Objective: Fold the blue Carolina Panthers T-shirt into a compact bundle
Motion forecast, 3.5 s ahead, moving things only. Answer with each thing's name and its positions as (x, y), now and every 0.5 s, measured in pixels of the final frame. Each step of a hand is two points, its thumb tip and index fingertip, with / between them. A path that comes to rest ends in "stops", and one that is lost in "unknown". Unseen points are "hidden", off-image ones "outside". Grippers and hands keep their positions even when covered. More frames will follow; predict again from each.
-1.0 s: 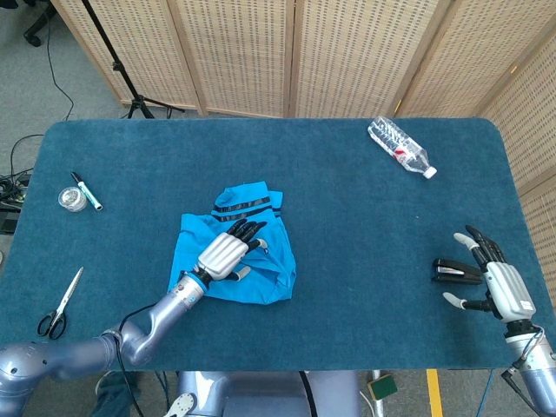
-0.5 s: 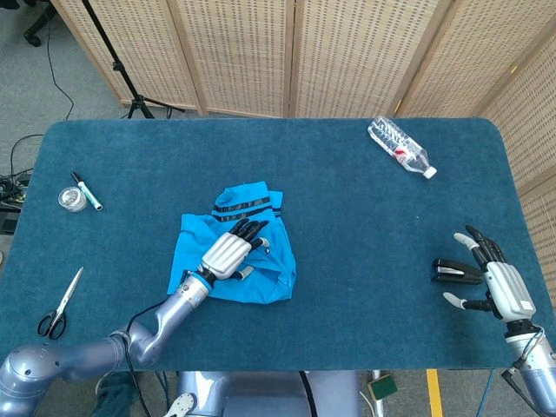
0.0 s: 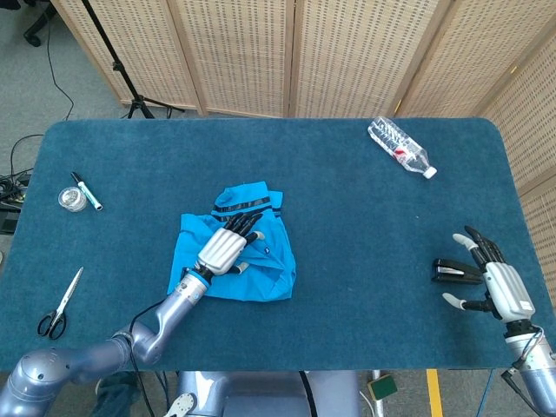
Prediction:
left robot hand: (248, 264)/(263, 238) (247, 261)/(258, 245) (247, 259)/(253, 250) (254, 248)/(261, 241) (263, 241)/(271, 234) (276, 237)/(284, 231) (283, 237)/(297, 225) (278, 235)/(308, 202)

